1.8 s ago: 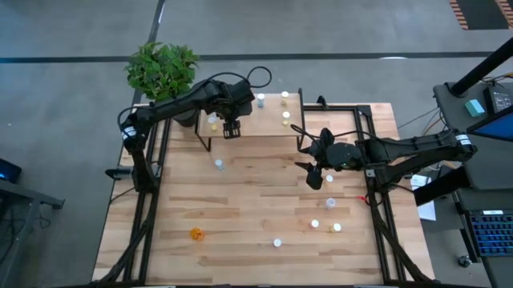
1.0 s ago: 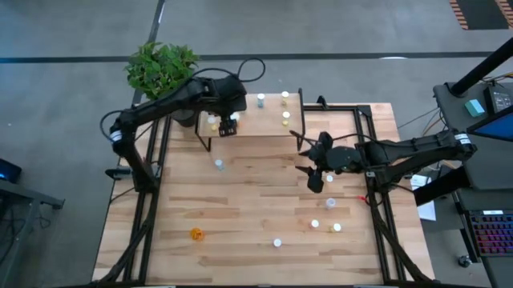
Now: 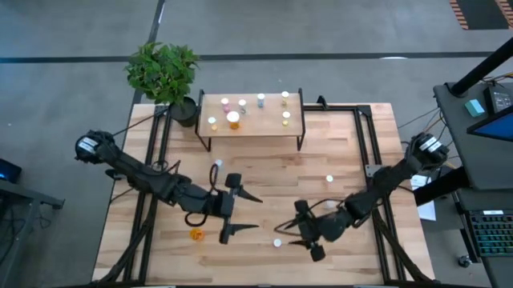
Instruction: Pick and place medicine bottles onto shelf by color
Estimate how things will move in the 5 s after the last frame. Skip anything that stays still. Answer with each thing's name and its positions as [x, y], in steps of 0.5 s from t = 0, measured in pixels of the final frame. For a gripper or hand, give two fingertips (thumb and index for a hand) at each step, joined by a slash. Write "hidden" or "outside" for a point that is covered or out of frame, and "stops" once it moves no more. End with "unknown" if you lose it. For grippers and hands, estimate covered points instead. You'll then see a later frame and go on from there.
small pink bottle: [277, 243] [277, 243] [277, 243] [277, 243] [277, 243] [278, 243] [275, 221] [268, 169] [262, 123] [263, 109] [262, 113]
robot's left gripper: [263, 202]/[259, 224] [261, 192]/[261, 214] [258, 193]/[257, 215] [257, 192]/[257, 214] [257, 192]/[257, 214] [257, 192]/[257, 214] [254, 189]/[253, 212] [235, 177]/[234, 200] [222, 169]/[223, 191] [217, 165]/[218, 187] [217, 166]/[218, 187]
robot's right gripper: [288, 243]/[284, 231] [283, 252]/[278, 236] [278, 251]/[274, 236] [277, 250]/[274, 237] [277, 249]/[274, 238] [277, 247]/[275, 240] [275, 241]/[273, 234] [264, 186]/[264, 180] [260, 120]/[263, 115] [263, 107]/[266, 103] [260, 111]/[264, 106]

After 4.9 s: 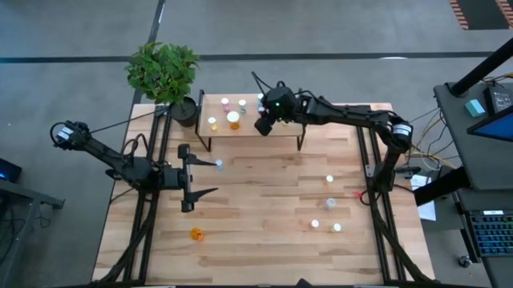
robot's left gripper: [217, 166]/[218, 187] [217, 165]/[218, 187] [221, 168]/[222, 190] [226, 173]/[227, 194] [241, 193]/[241, 211] [210, 215]/[218, 223] [183, 235]/[190, 250] [184, 233]/[190, 249] [191, 230]/[198, 244] [195, 229]/[200, 240] [197, 232]/[201, 239]
robot's right gripper: [260, 111]/[264, 107] [259, 111]/[265, 104] [263, 110]/[269, 102] [274, 163]/[275, 152] [277, 199]/[276, 187] [279, 200]/[278, 188] [277, 196]/[276, 185] stops

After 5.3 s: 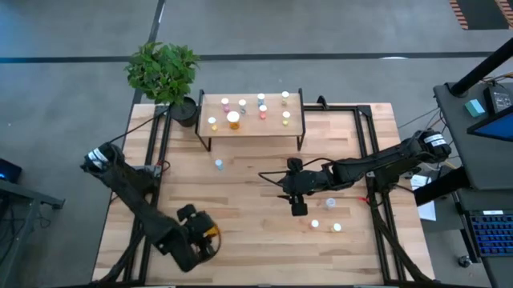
orange bottle without cap: [211, 230] [233, 185] hidden hidden hidden hidden [254, 119] stops
robot's left gripper: [211, 225]/[215, 234] [235, 187]/[238, 196] [246, 125]/[252, 132] [248, 119]/[254, 126] [249, 120]/[255, 126] [250, 119]/[257, 126] [251, 115]/[259, 125] [252, 117]/[259, 128] [254, 127]/[256, 132] [266, 156]/[267, 159] [267, 205]/[267, 210]
robot's right gripper: [277, 196]/[277, 184] [288, 192]/[287, 181] stops

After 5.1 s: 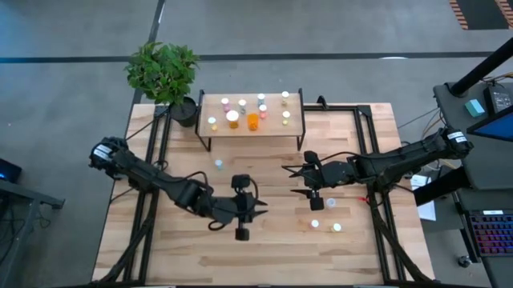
small pink bottle: [313, 225] [313, 225] [313, 225] [313, 225] [313, 225] [313, 225] [313, 225] [297, 207] [272, 158] hidden hidden
robot's left gripper: [267, 205]/[267, 210] [261, 208]/[260, 212] [249, 201]/[249, 205] [241, 195]/[241, 200] [241, 192]/[241, 196] [241, 192]/[241, 196] [241, 192]/[241, 196] [234, 188]/[234, 192] [226, 183]/[226, 187] stops
robot's right gripper: [290, 190]/[289, 178] [290, 190]/[289, 178] [297, 200]/[295, 189] [318, 210]/[317, 196] [318, 232]/[316, 219] [314, 232]/[312, 221] [313, 229]/[312, 223] [295, 211]/[295, 205] [269, 162]/[270, 156] [268, 127]/[270, 122] [270, 121]/[273, 117]

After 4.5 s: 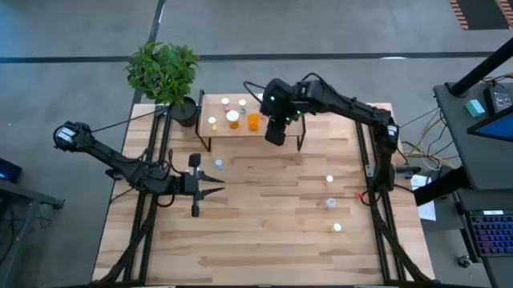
robot's right gripper: [268, 127]/[270, 122] [270, 121]/[273, 117] [270, 122]/[272, 118] [267, 122]/[271, 115] [269, 129]/[272, 121] [285, 174]/[287, 164] [326, 177]/[336, 169] [321, 183]/[332, 176] [324, 182]/[333, 176] [325, 181]/[330, 178] [318, 178]/[322, 174]

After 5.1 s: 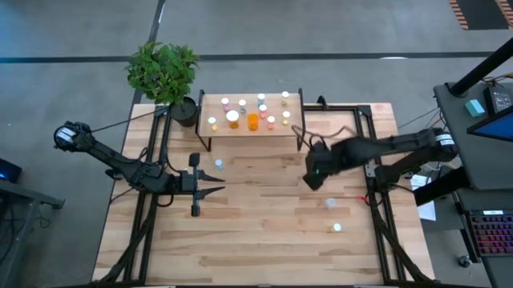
human hand: outside outside [378, 286]/[383, 276] [356, 286]/[348, 281] [349, 286]/[340, 277] [348, 286]/[338, 277] [349, 286]/[339, 278] [350, 286]/[339, 275] outside outside outside
robot's right gripper: [316, 171]/[320, 168] [314, 125]/[316, 119] [302, 104]/[300, 99] [295, 102]/[294, 97] [292, 105]/[291, 100] [292, 106]/[291, 101] [293, 109]/[293, 104] [292, 109]/[291, 101] [293, 102]/[294, 93] [293, 114]/[292, 104] [291, 150]/[288, 139]

